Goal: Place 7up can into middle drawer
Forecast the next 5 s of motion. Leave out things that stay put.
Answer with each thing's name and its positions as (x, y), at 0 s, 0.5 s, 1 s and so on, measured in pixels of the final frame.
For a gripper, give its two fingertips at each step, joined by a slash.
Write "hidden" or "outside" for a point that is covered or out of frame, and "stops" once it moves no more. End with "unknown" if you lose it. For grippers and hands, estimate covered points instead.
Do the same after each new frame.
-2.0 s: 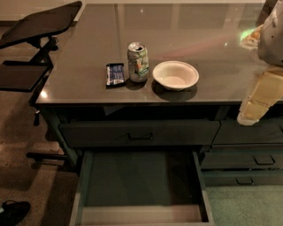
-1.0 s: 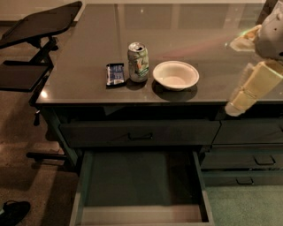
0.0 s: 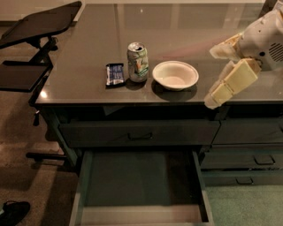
robot gripper: (208, 104)/(211, 52) (192, 93)/(206, 47) (161, 74)/(187, 44) (143, 57)/(165, 39) (140, 53)/(161, 36) (137, 53)/(158, 37) (129, 58)/(149, 42) (123, 61)/(141, 46) (118, 66)/(135, 50) (119, 64)/(130, 53) (127, 63)/(136, 51)

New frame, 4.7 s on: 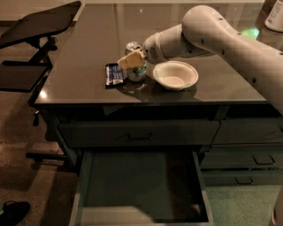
silver and green 7up can: (136, 62) (146, 61) (156, 60) (168, 64) (176, 91) (173, 124) (156, 155) (145, 175) (146, 172) (145, 173) (145, 176)
robot gripper: (119, 64)/(129, 53) (130, 62)/(140, 50) (142, 60)/(151, 47) (156, 64)/(164, 50) (166, 92)/(173, 76) (164, 125)/(170, 108) (147, 156)/(152, 141) (136, 174)/(141, 161) (136, 171)/(141, 160) (135, 172)/(141, 161) (136, 176)/(142, 165)

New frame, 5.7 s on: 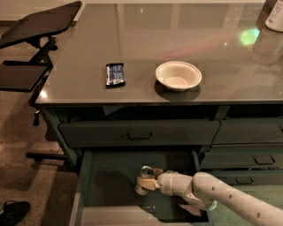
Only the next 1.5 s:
silver and green 7up can: (144, 181) (142, 182) (142, 181) (147, 167)
robot gripper: (137, 181)/(143, 171) (135, 182)/(143, 172) (135, 182)/(143, 172) (134, 191)/(154, 168)

